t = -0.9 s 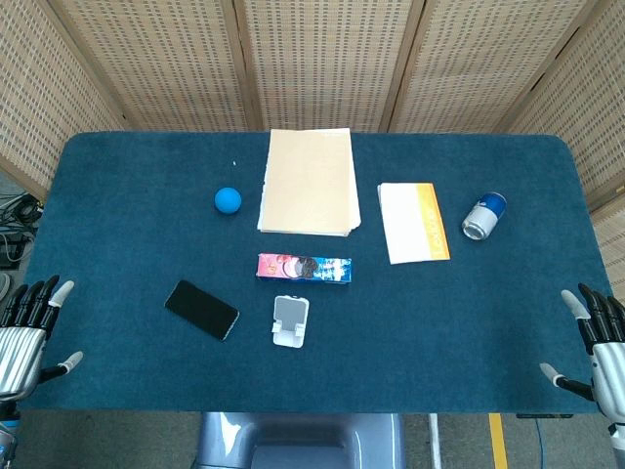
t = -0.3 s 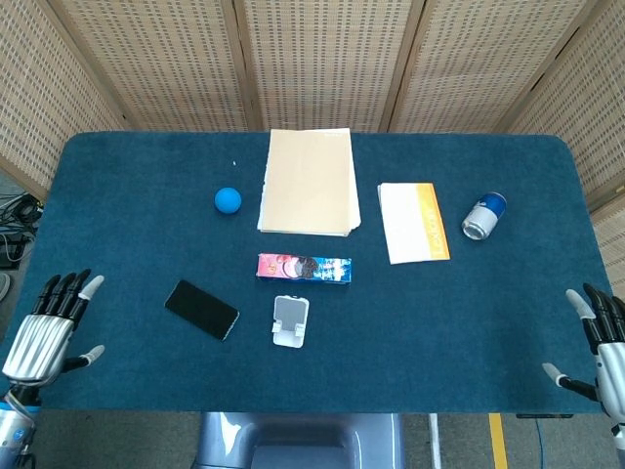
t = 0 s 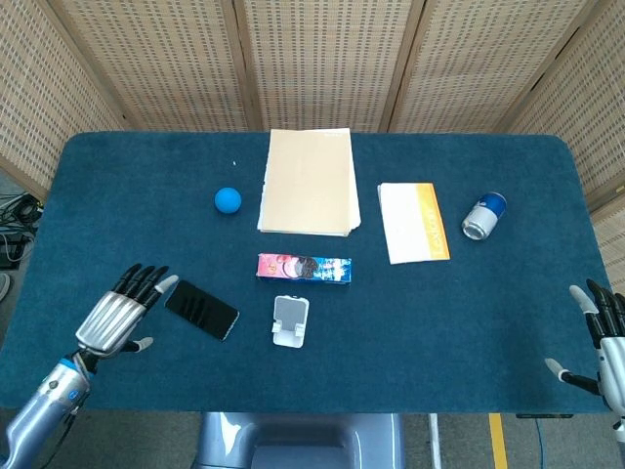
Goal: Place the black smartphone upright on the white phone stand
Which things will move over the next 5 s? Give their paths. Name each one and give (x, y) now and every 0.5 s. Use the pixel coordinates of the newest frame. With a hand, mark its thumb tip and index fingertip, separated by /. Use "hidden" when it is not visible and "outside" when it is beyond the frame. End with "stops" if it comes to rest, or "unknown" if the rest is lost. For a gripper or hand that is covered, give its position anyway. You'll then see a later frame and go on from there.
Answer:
black smartphone: (202, 310) (202, 310) (202, 310) (202, 311) (201, 312) (187, 292) (223, 266) (277, 295) (290, 302) stops
left robot hand: (151, 340)/(177, 278) (180, 330)/(212, 289) (186, 332)/(217, 295) (192, 330)/(223, 298) (194, 330)/(223, 298) (181, 311)/(209, 278) (209, 277)/(251, 274) (258, 293)/(298, 301) (270, 299)/(308, 304) (271, 299)/(309, 305) (272, 303)/(310, 309)

